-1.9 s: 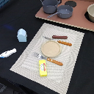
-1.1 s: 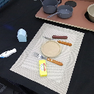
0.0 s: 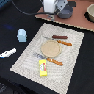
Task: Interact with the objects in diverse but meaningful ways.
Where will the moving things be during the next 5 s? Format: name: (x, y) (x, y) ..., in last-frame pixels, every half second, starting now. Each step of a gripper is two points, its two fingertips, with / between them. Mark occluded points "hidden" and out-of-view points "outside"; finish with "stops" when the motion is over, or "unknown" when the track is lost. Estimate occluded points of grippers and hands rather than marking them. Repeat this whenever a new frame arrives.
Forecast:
brown toy sausage: (60, 37) (60, 37) (60, 37) (60, 37) (60, 37) (60, 36) (63, 33) (67, 30) (67, 24) (63, 25) (55, 30)
gripper: (53, 17)/(59, 10) (56, 24)/(61, 16) (58, 31)/(60, 23) (59, 35)/(60, 27) (60, 38)/(62, 30) (61, 36)/(62, 31) (61, 35)/(62, 33) (67, 30)/(68, 29) (69, 23)/(70, 21) (63, 24)/(64, 23) (55, 30)/(56, 28)

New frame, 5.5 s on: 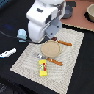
brown toy sausage: (47, 35) (39, 42) (31, 48) (25, 54) (25, 58) (25, 61) (25, 64) (27, 62) (30, 60) stops
gripper: (47, 35)/(49, 33) (38, 42)/(40, 40) (27, 49)/(30, 47) (24, 54)/(26, 52) (24, 60)/(27, 59) (22, 64)/(26, 61) (20, 66)/(32, 57) (15, 55)/(30, 45) (12, 47)/(27, 37) (15, 44)/(25, 32) (21, 39)/(27, 26)

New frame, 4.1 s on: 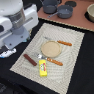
gripper: (12, 46)/(26, 36) (16, 44)/(25, 31) (23, 37)/(28, 25) (29, 31)/(32, 19) (33, 27)/(35, 16) (31, 27)/(32, 17) (28, 29)/(29, 19) (24, 31)/(27, 21) (22, 33)/(25, 23) (21, 35)/(23, 26) (20, 37)/(23, 28)

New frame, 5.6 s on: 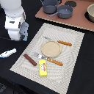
light blue toy carton: (23, 35) (26, 32) (36, 29) (44, 28) (51, 28) (56, 29) (57, 30) (58, 31) (58, 32) stops
gripper: (21, 36)/(23, 30) (25, 34)/(26, 28) (35, 29)/(36, 24) (42, 28)/(43, 23) (50, 29)/(51, 24) (55, 30)/(56, 25) (56, 31)/(57, 24) (58, 21)/(60, 13) (55, 12)/(57, 5) (49, 17)/(53, 9) (41, 28)/(45, 19)

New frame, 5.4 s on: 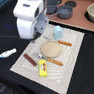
yellow toy butter box: (43, 68) (43, 68) (43, 68) (43, 68) (43, 68) (43, 68) (43, 68) (43, 68) (45, 66) (48, 62) (51, 58)
gripper: (34, 37)/(40, 27) (29, 47)/(39, 36) (31, 51)/(45, 43) (36, 59)/(51, 52) (37, 63)/(52, 58) (37, 63)/(51, 60) (36, 65)/(50, 62) (36, 66)/(50, 63) (40, 66)/(46, 65) (42, 66)/(49, 65) (46, 58)/(53, 57)

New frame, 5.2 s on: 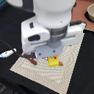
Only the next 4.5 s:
yellow toy butter box: (52, 56) (50, 48) (46, 40) (40, 33) (36, 28) (33, 23) (28, 24) (26, 28) (26, 32) (26, 34)
gripper: (47, 53)/(55, 51) (46, 43)/(53, 42) (41, 37)/(48, 36) (36, 31)/(43, 29) (32, 25)/(39, 24) (29, 21)/(35, 20) (25, 21)/(31, 20) (22, 26)/(27, 25) (23, 30)/(28, 28) (23, 32)/(28, 31)

